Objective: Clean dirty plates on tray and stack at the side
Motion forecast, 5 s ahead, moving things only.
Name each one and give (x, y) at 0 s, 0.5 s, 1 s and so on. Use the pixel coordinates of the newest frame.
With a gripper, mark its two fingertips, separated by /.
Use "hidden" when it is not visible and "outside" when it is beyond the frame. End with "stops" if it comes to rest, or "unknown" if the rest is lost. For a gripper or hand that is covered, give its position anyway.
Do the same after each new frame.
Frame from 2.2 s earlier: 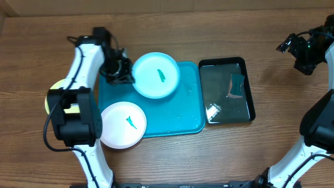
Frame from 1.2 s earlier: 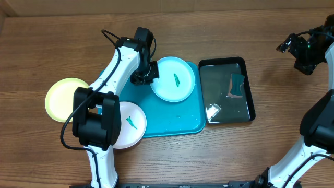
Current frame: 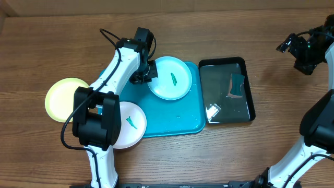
light blue plate: (170, 78) (170, 79) (168, 85) (169, 86) (170, 86) (170, 85) (169, 89) (168, 92) (166, 93) (165, 95) (165, 96)
robot's left gripper: (146, 81)/(147, 81) (146, 82)/(146, 82) (144, 91)/(145, 91) (146, 91)/(146, 90) (147, 89)/(147, 89) (146, 90)/(147, 90) (147, 93)/(147, 93) (143, 93)/(143, 93) (142, 94)/(142, 94) (140, 99)/(141, 99) (139, 99)/(143, 98)
robot's right gripper: (277, 49)/(294, 66) (277, 49)/(294, 66) (279, 47)/(296, 63) (276, 49)/(293, 65) (257, 68)/(273, 80) (231, 78)/(251, 80) (230, 83)/(247, 85) (229, 85)/(243, 87) (229, 88)/(238, 90) (232, 90)/(233, 90) (233, 88)/(233, 88)

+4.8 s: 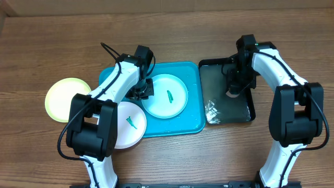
green sponge: (234, 86) (234, 85) (235, 85) (232, 85) (232, 86) (232, 86) (233, 85) (231, 82) (202, 81) (165, 88) (166, 90)
robot's left gripper: (140, 99)/(142, 99) (141, 100)/(141, 100) (141, 100)/(141, 99) (141, 99)/(141, 99) (141, 99)/(141, 99) (142, 99)/(142, 99) (143, 98)/(143, 98) (145, 96)/(145, 96) stops
robot's right gripper: (233, 89)/(233, 89) (233, 89)/(234, 89) (234, 88)/(235, 88) (231, 89)/(231, 89) (231, 90)/(231, 90) (231, 90)/(232, 90) (232, 88)/(233, 88) (232, 85)/(232, 85) (207, 85)/(207, 85) (165, 94)/(165, 94) (165, 94)/(165, 94)

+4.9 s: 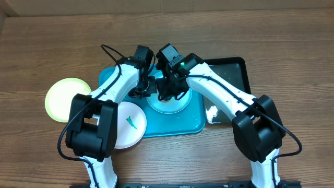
green sponge: (165, 90) (167, 90) (168, 90) (168, 93) (172, 93) (180, 88) (174, 83) (167, 81) (169, 87) (179, 83) (211, 75)
robot's right gripper: (165, 94)/(165, 94) (167, 92)/(167, 92) (169, 94)/(169, 94) (167, 96)/(167, 96) (172, 97)/(173, 97) (186, 92)/(186, 92) (188, 74)/(189, 74) (165, 88)/(165, 88) (169, 88)/(169, 88) (184, 82)/(184, 82) (216, 73)/(216, 73)

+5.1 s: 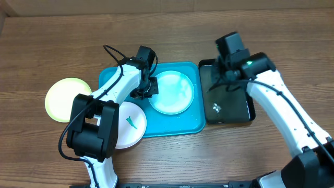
light blue plate: (172, 92) (172, 92) (172, 92) (172, 92) (172, 92) (170, 93) (165, 91) (166, 87) (164, 102) (175, 104) (192, 85)
green sponge: (219, 74) (226, 87) (227, 95) stops
robot's left gripper: (147, 96)/(147, 96) (147, 96)/(147, 96) (147, 96)/(147, 96) (147, 96)/(147, 96) (147, 96)/(147, 96) (145, 98)/(147, 98) (144, 101)/(144, 101) (143, 84)/(143, 84) (139, 103)/(139, 103) (149, 105)/(149, 105) (169, 82)/(169, 82)
robot's right gripper: (224, 75)/(224, 75) (229, 88)/(229, 88) (226, 94)/(231, 94) (228, 80)/(248, 84) (257, 68)/(281, 79) stops

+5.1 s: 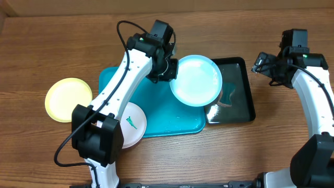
light blue plate: (196, 80) (202, 66) (217, 54) (230, 46) (233, 48) (206, 75) (169, 63) (115, 68) (70, 86) (66, 99) (68, 100)
robot's left gripper: (171, 78)/(171, 78) (177, 61)/(177, 61) (195, 51)/(195, 51) (210, 39)/(210, 39) (227, 35)/(227, 35) (186, 60)/(187, 60) (146, 70)/(146, 70) (102, 83)/(102, 83) (55, 107)/(55, 107) (46, 116)/(46, 115) (51, 117)/(62, 100)
robot's right gripper: (257, 66)/(281, 77) (253, 59)/(276, 71) (271, 55)/(289, 71) (275, 55)/(293, 72) stops

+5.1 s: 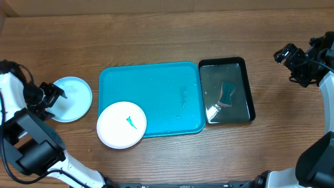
white plate: (122, 125) (122, 125) (122, 125) (122, 125) (134, 116) (154, 102) (160, 96) (163, 93) stops
robot's left gripper: (54, 115)/(65, 98) (81, 114)/(93, 104) (92, 131)/(103, 122) (96, 140)/(104, 134) (109, 133)/(109, 133) (131, 115)/(131, 115) (141, 99)/(141, 99) (139, 101)/(145, 98) (138, 97)/(144, 95) (138, 99)/(143, 98) (138, 102)/(142, 101)

